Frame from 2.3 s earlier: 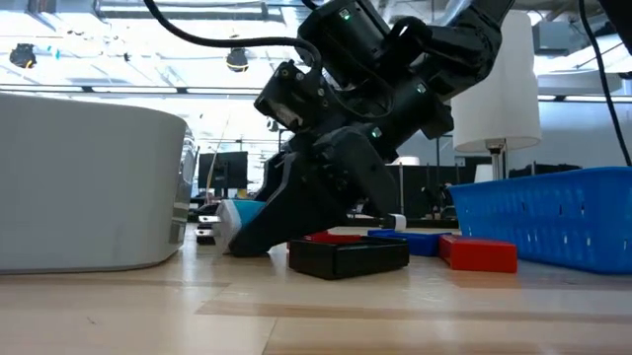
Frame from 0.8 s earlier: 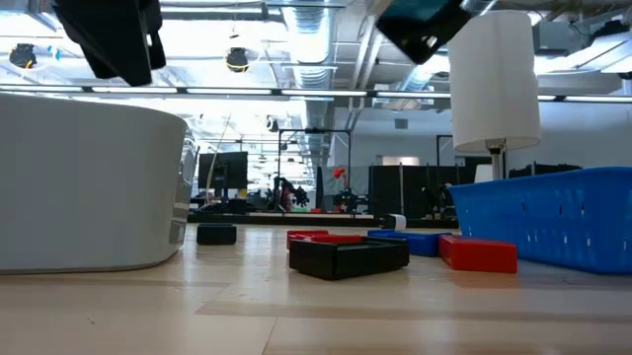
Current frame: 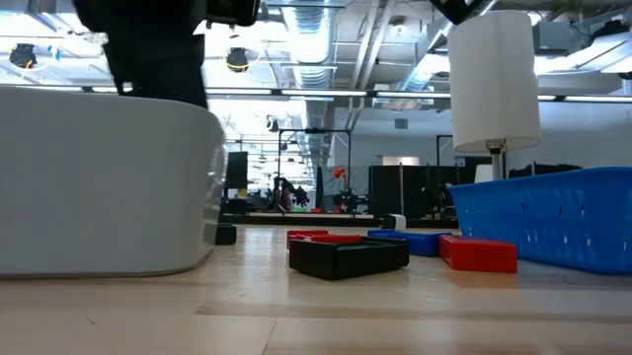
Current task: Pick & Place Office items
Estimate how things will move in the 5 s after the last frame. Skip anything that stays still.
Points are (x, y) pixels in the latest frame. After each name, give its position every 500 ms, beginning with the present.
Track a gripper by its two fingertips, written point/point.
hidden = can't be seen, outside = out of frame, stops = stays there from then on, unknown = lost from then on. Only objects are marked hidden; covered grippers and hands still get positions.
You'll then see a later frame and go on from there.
teal and white plug adapter: hidden hidden hidden hidden hidden hidden (167, 7) (158, 37) (155, 54) (153, 52) hidden
robot's left gripper: (202, 118)/(202, 118) (189, 101)/(189, 100) (138, 84)/(138, 84) (232, 39)/(232, 39) outside outside outside stops
robot's right gripper: outside outside outside outside outside outside outside/(147, 23) (149, 37)/(158, 75) (156, 43)/(165, 85) (157, 38)/(167, 88) (184, 64)/(194, 100)

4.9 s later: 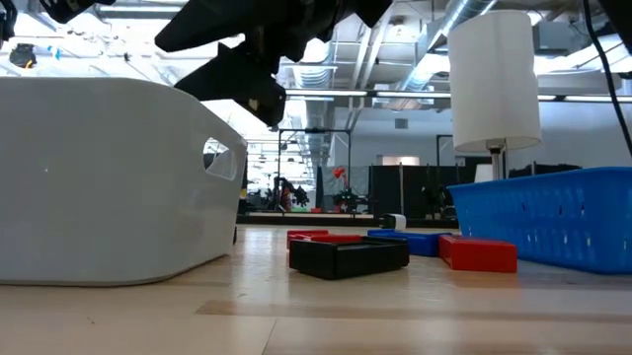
robot's left gripper: outside (105, 6)/(105, 6) (110, 11)/(107, 6) (133, 2)/outside outside outside outside outside outside outside (168, 9)/outside
robot's right gripper: (166, 53)/(177, 94) (285, 82)/(286, 112) (427, 87)/(412, 118) outside outside outside outside outside outside outside outside

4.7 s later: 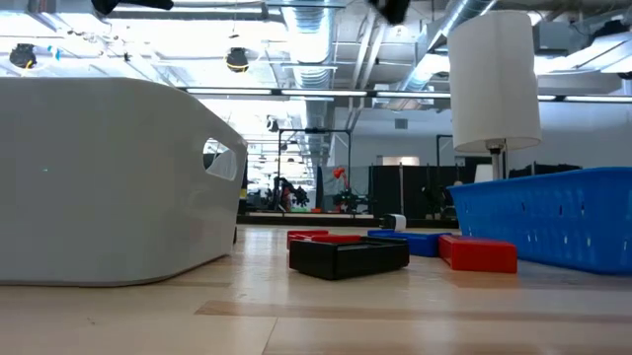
teal and white plug adapter: hidden hidden (165, 35) (174, 47) hidden hidden hidden hidden hidden hidden hidden
robot's left gripper: (173, 5)/outside (166, 9)/outside (168, 12)/outside (168, 12)/outside (168, 12)/outside (165, 18)/(166, 2) (167, 16)/outside (169, 11)/outside stops
robot's right gripper: outside outside outside/(142, 29) (155, 36)/(158, 61) (161, 47)/(169, 84) (266, 97)/(272, 109) (353, 156)/(377, 164) (369, 162)/(393, 167) (382, 186)/(401, 193) (383, 200)/(400, 209) (383, 209)/(401, 219)

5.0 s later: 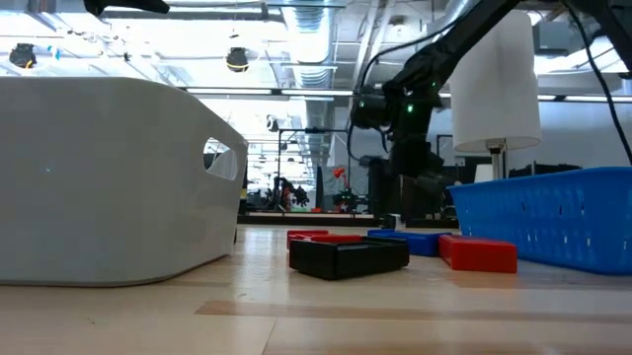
black and white charger: (393, 223) (392, 222) (384, 215) (334, 128) (277, 74) (234, 76) (191, 78) (157, 59) hidden hidden hidden
robot's left gripper: (170, 9)/outside (170, 6)/outside (170, 6)/outside (170, 7)/outside (167, 12)/outside (164, 18)/(167, 1) (164, 18)/(167, 1) (164, 19)/(167, 2) (164, 19)/(167, 2) (164, 20)/(167, 2) (112, 66)/(120, 47)
robot's right gripper: (383, 209)/(401, 219) (378, 221)/(396, 230) (385, 224)/(393, 229) (303, 126)/(314, 136) (259, 35)/(273, 59) (190, 37)/(214, 67) (183, 82)/(210, 103) (150, 62)/(179, 89) (156, 80)/(191, 113) (173, 83)/(218, 120) (360, 51)/(383, 62)

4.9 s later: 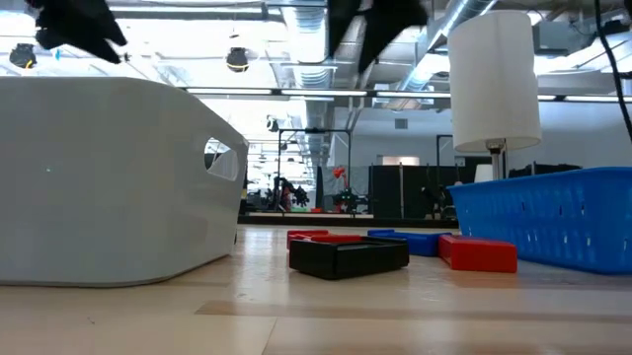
robot's left gripper: (121, 63)/(126, 46) (149, 66)/(168, 29) (205, 149)/(245, 124) (159, 194)/(235, 169) (171, 208)/(242, 190) (190, 224)/(251, 207) (194, 236)/(253, 220) (202, 236)/(246, 224) (199, 237)/(239, 228) (197, 240)/(231, 234) (217, 237)/(249, 227)
robot's right gripper: (331, 60)/(356, 73) outside/(426, 9) outside outside outside outside outside outside outside outside outside

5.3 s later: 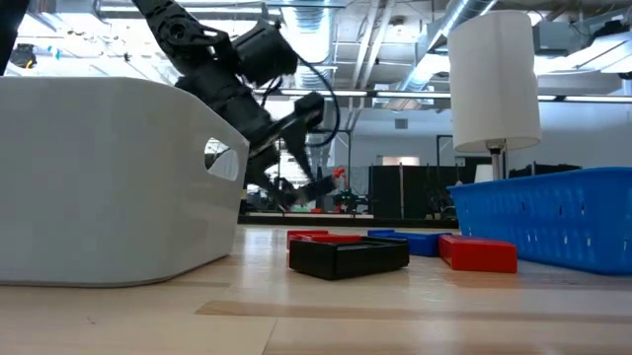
small black box: (312, 191) (382, 105) (409, 69) (417, 29) (396, 1) hidden hidden hidden hidden hidden hidden
robot's left gripper: (291, 201)/(314, 185) (372, 107)/(384, 81) (387, 88)/(398, 60) (410, 26)/outside (367, 5)/outside outside outside outside outside outside outside

